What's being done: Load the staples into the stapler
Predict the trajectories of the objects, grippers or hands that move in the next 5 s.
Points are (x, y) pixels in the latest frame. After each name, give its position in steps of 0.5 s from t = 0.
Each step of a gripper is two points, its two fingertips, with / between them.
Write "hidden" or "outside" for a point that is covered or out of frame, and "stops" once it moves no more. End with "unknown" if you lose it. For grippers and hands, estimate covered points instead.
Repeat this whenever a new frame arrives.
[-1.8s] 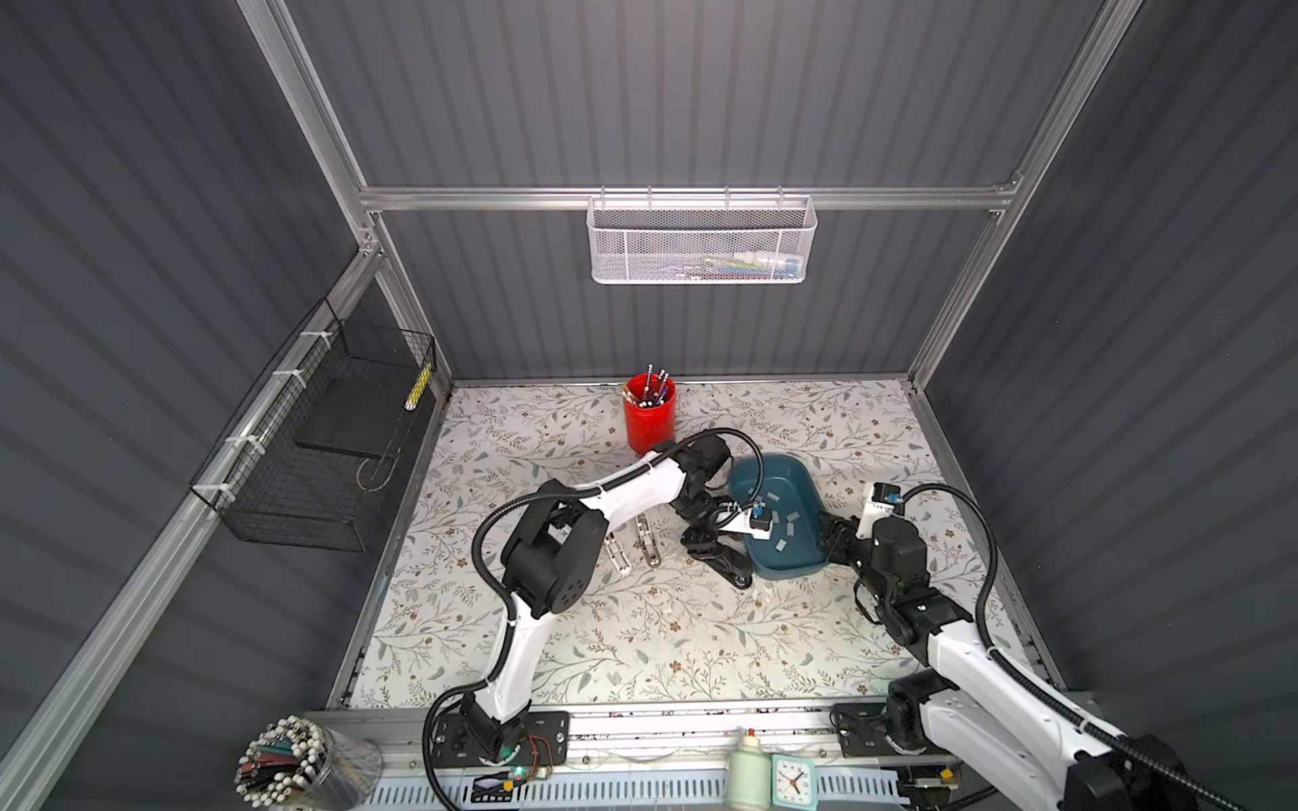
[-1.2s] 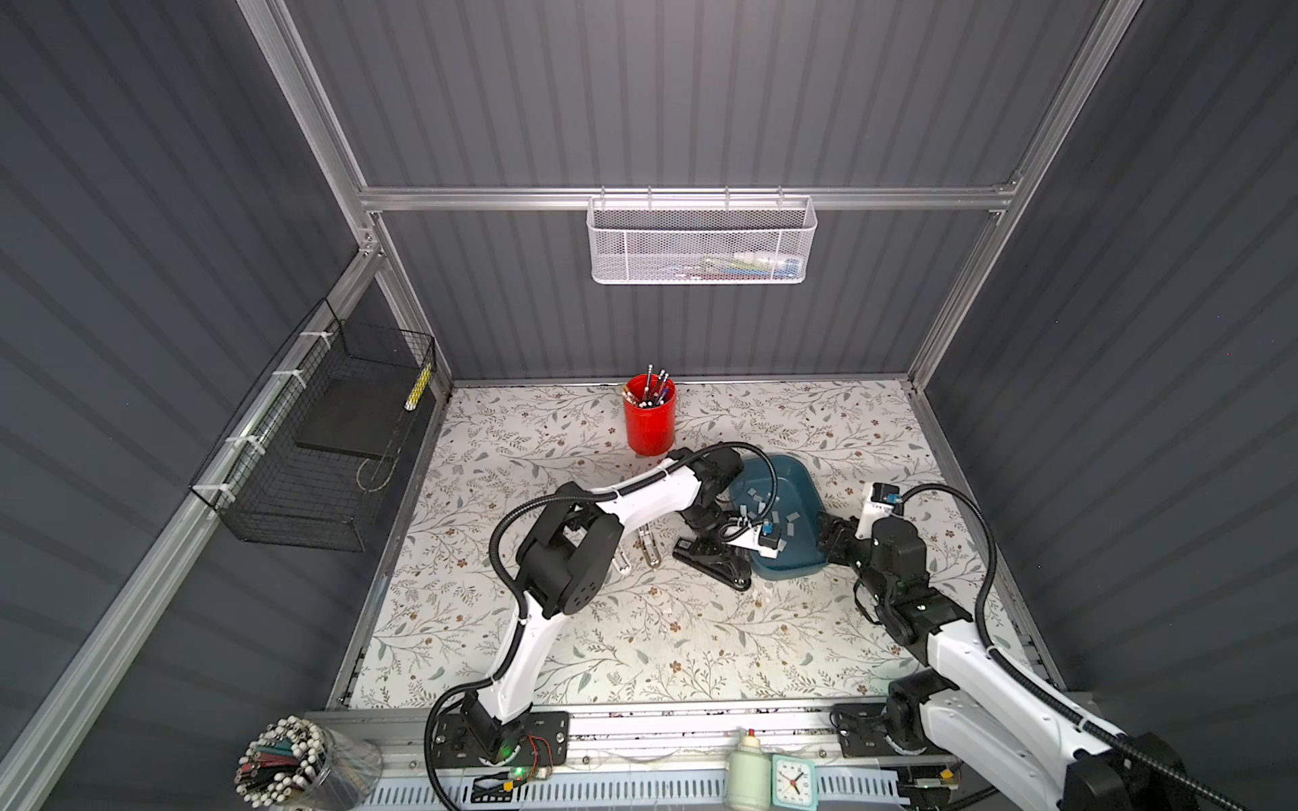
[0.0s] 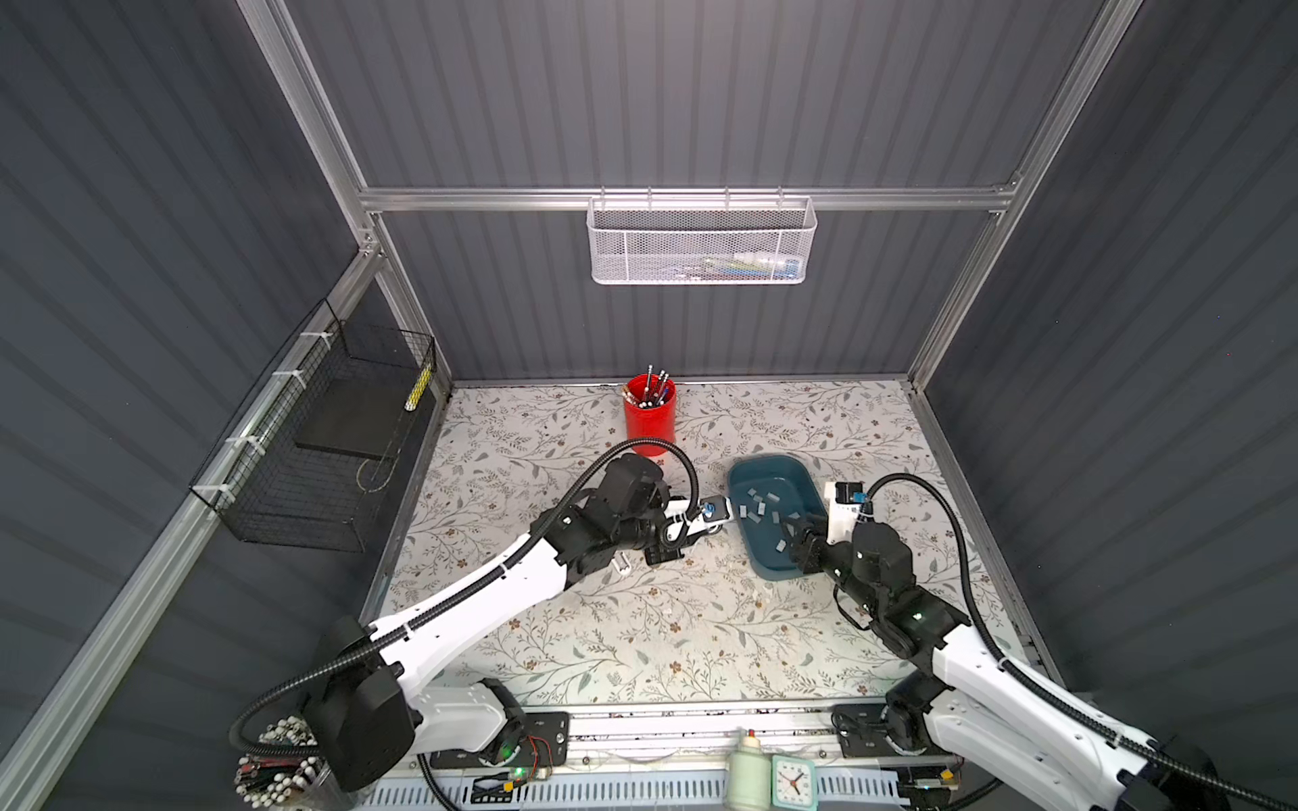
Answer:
black stapler: (681, 539) (685, 539) (688, 546) (691, 549) (688, 553) (682, 557) (679, 560) (681, 560) (676, 561) stops
robot's left gripper: (701, 513)/(705, 530) (701, 517)/(705, 534) (708, 523)/(711, 540) (711, 525)/(714, 542) (719, 534)/(721, 551) (710, 535)/(714, 552) stops
robot's right gripper: (782, 518)/(808, 516) (766, 522)/(788, 519) (742, 538)/(762, 532) (729, 540)/(749, 535) (725, 533)/(741, 530) (720, 535)/(730, 532) (721, 541)/(732, 539) (726, 546)/(739, 544) (709, 558)/(722, 555) (690, 565)/(705, 561) (730, 559)/(752, 549)

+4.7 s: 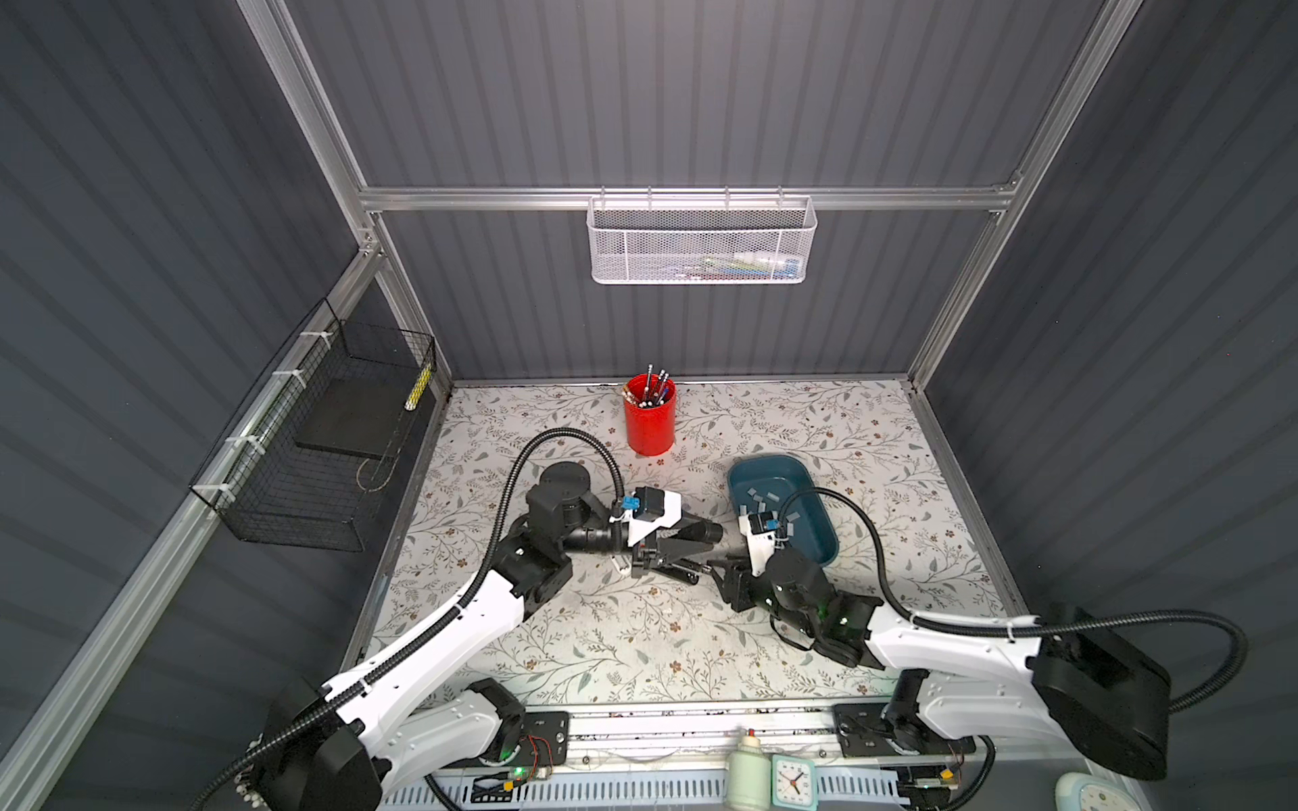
black stapler: (667, 564) (669, 566) (671, 572) (673, 578) (675, 580) (673, 582) (667, 583) (665, 583) (666, 581) (668, 576) (700, 575)
robot's left gripper: (711, 525)/(711, 545) (711, 531)/(711, 551) (719, 549)/(717, 569) (719, 556)/(716, 577) (719, 558)/(716, 579) (720, 561)/(716, 582) (719, 570)/(714, 592) (719, 568)/(714, 590) (719, 568)/(714, 590) (718, 565)/(713, 588) (698, 485)/(716, 546)
robot's right gripper: (706, 564)/(726, 558) (722, 568)/(743, 549) (664, 578)/(678, 558) (669, 586)/(685, 558) (686, 612)/(706, 561) (667, 607)/(684, 565) (651, 594)/(663, 564) (664, 590)/(675, 556) (660, 588)/(669, 561) (658, 583)/(665, 561) (684, 570)/(696, 559)

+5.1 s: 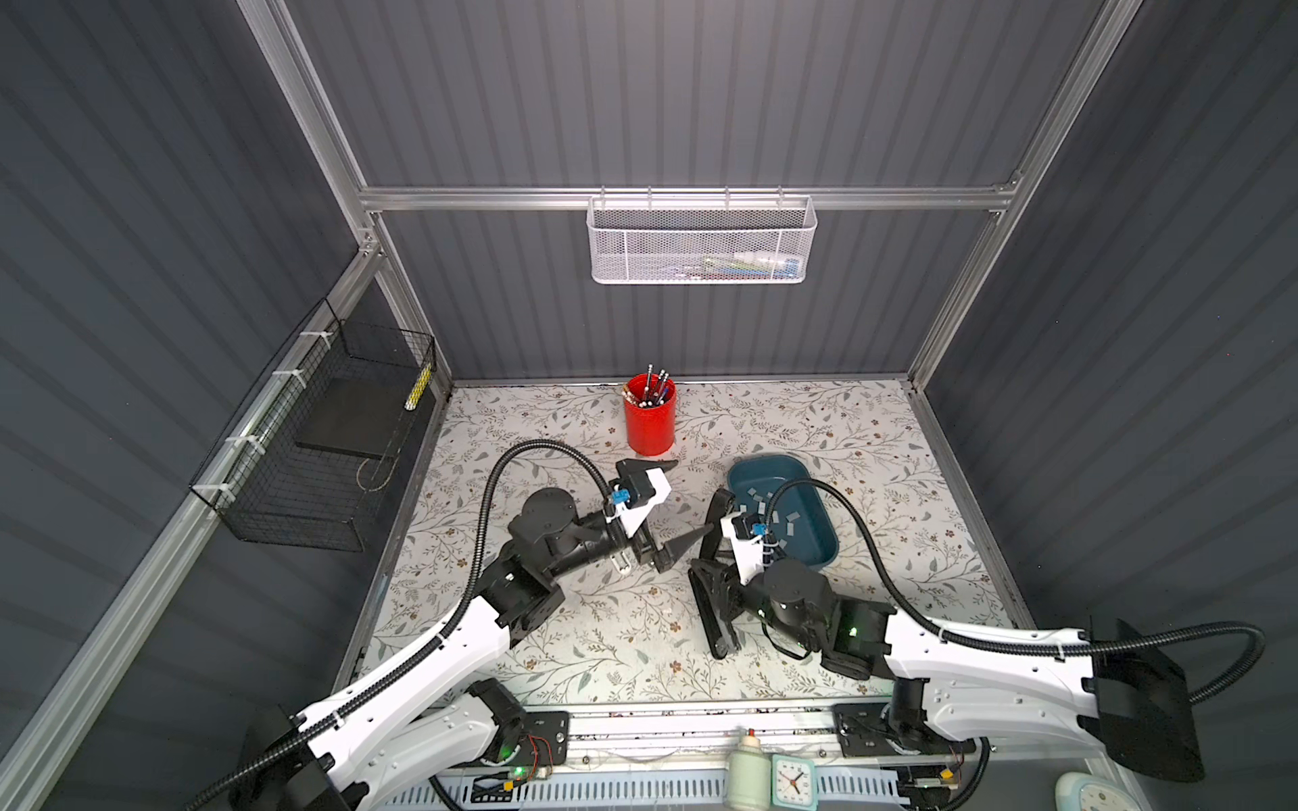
black stapler: (710, 576) (702, 543) (704, 527) (694, 525) stops
teal tray: (781, 513) (777, 515) (777, 515) (777, 515) (777, 515) (777, 515) (777, 515) (777, 515) (787, 538) (795, 556) (798, 562)
silver staple strip: (765, 505) (760, 507) hidden hidden hidden hidden hidden (760, 507) (771, 527) (777, 543) hidden
robot's left gripper: (679, 465)/(711, 525) (571, 427)/(633, 444) (557, 429)/(621, 442) (557, 429)/(621, 442) (559, 429)/(622, 441) (515, 424)/(573, 390) (566, 507)/(617, 476) (560, 502)/(612, 472) (560, 500)/(613, 469) (570, 500)/(624, 479) (518, 535)/(577, 527)
robot's right gripper: (691, 562)/(704, 554) (694, 530)/(704, 527) (695, 510)/(705, 509) (682, 511)/(692, 509) (678, 513)/(691, 510) (671, 501)/(698, 497) (750, 510)/(777, 509) (786, 537)/(806, 539) (783, 569)/(802, 572) (783, 604)/(805, 607) (784, 539)/(801, 543)

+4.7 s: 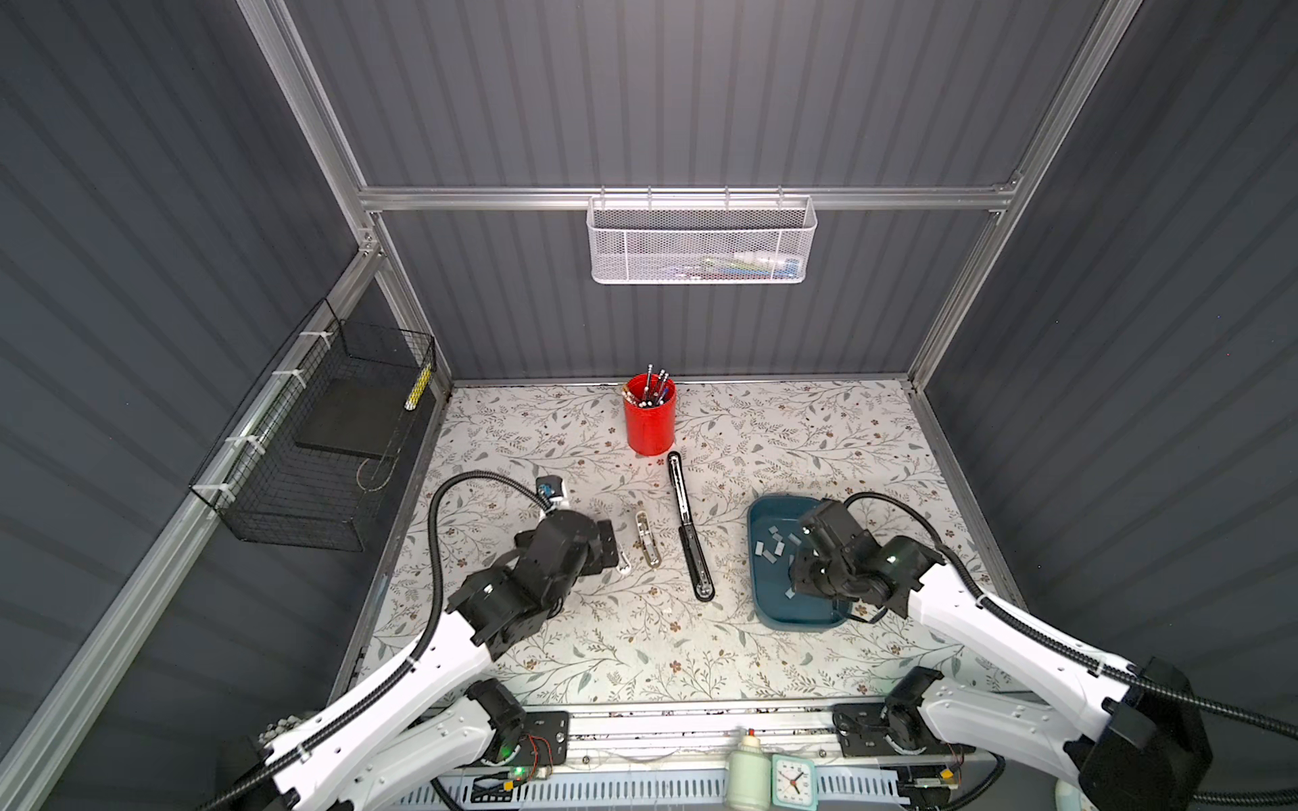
robot's left gripper: (552, 530)/(609, 522) (511, 542)/(570, 534) (501, 541)/(560, 532) (501, 541)/(560, 532) (501, 541)/(560, 532) (499, 541)/(558, 530) (522, 541)/(581, 534) (568, 526)/(620, 520) (562, 527)/(609, 518) stops
robot's right gripper: (790, 574)/(811, 578) (778, 531)/(793, 535) (774, 539)/(791, 542) (773, 545)/(789, 547) (774, 543)/(784, 545) (775, 543)/(781, 544) (783, 537)/(788, 537) (755, 534)/(760, 533) (710, 552)/(715, 550) (695, 560)/(700, 558) (695, 558)/(700, 557)

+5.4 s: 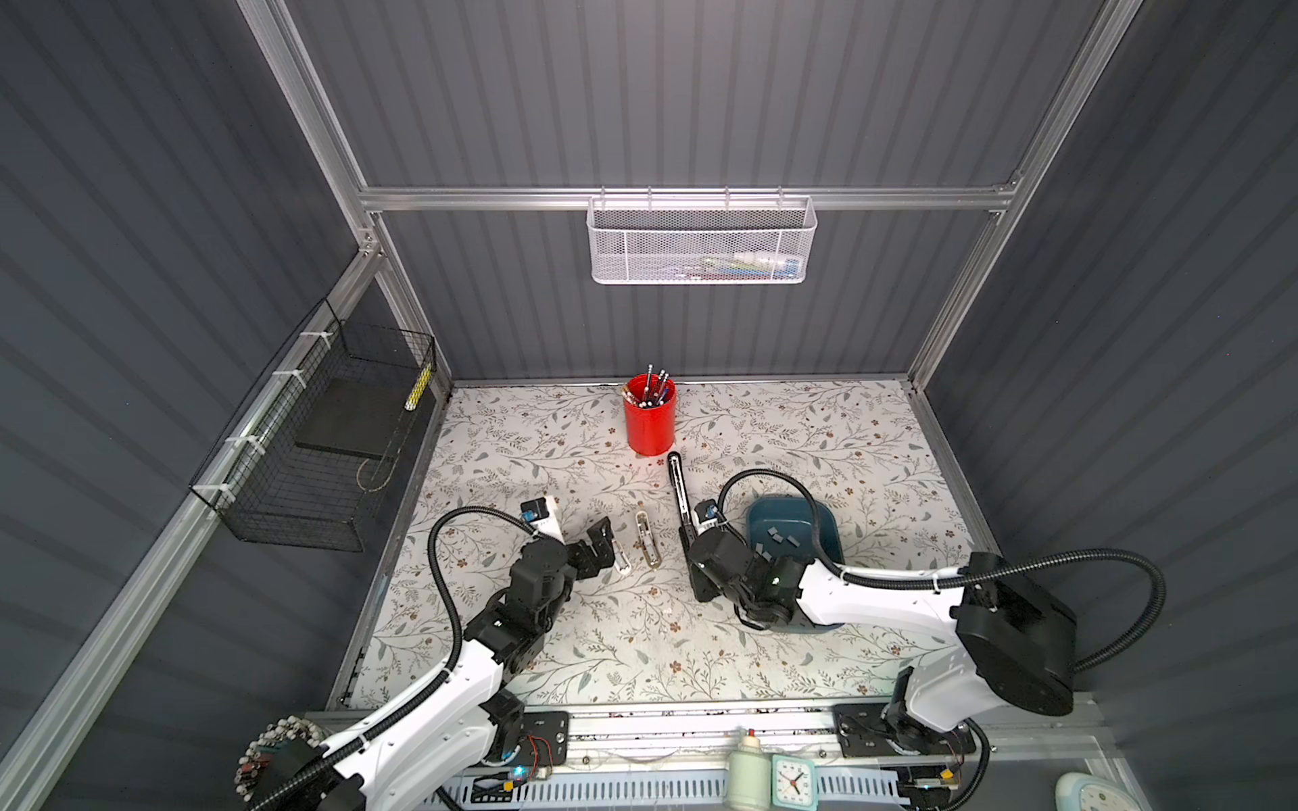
robot's right gripper: (694, 559)/(700, 557) (695, 560)/(701, 558) (696, 559)/(702, 557) (696, 559)/(702, 557) (696, 560)/(703, 558) (697, 563)/(703, 561) (694, 570)/(707, 566) (699, 581)/(717, 574) (715, 556)/(740, 550) (801, 558)/(825, 562) (787, 567)/(807, 569)

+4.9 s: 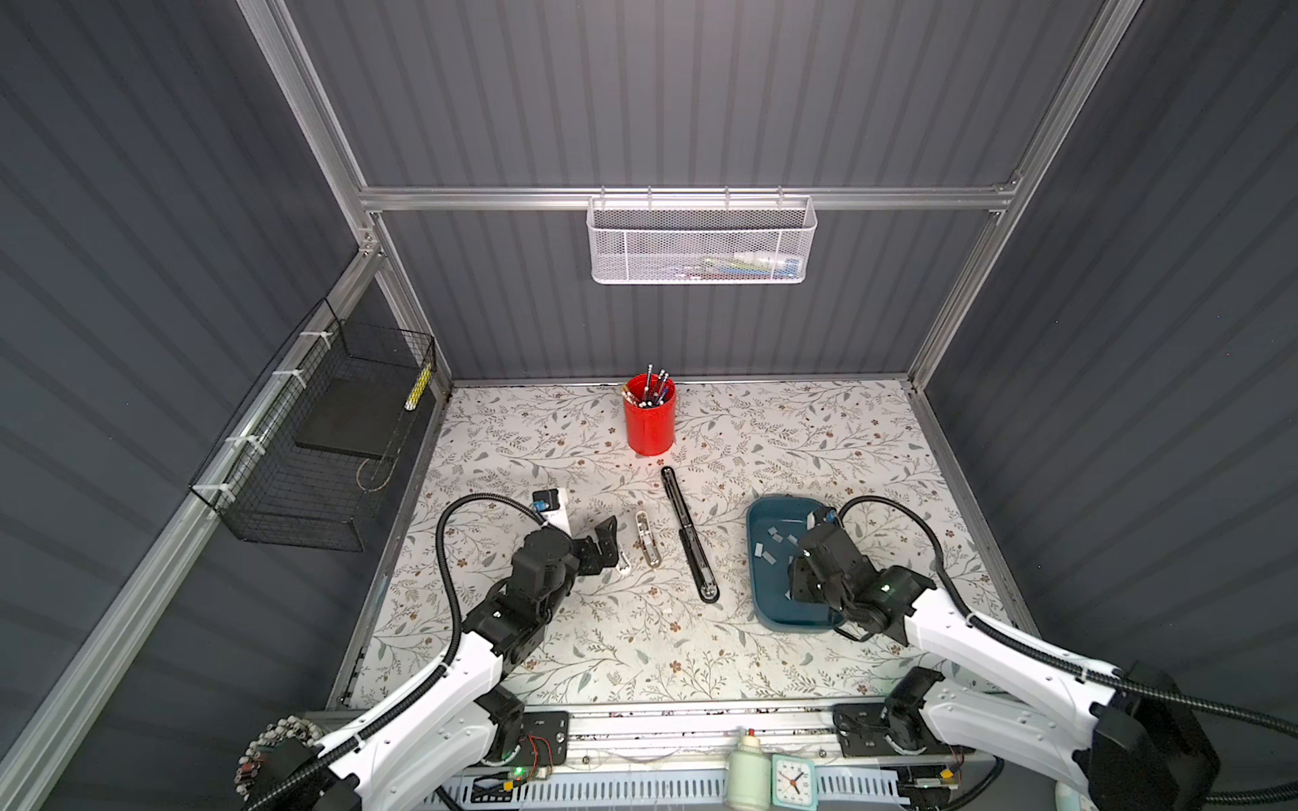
robot's left gripper: (566, 524)/(614, 520) (562, 528)/(612, 526) (561, 527)/(611, 525) (561, 529)/(611, 526) (561, 529)/(611, 526) (561, 528)/(611, 526) (561, 528)/(611, 525) (546, 533)/(596, 523) (535, 529)/(581, 512) (533, 555)/(574, 529) (520, 558)/(561, 529)
robot's right gripper: (790, 570)/(810, 571) (763, 543)/(783, 544) (761, 555)/(777, 554) (762, 555)/(777, 554) (763, 552)/(774, 551) (764, 550)/(771, 550) (776, 545)/(783, 545) (777, 539)/(783, 539) (723, 537)/(730, 536) (675, 548)/(681, 547) (656, 539)/(662, 537)

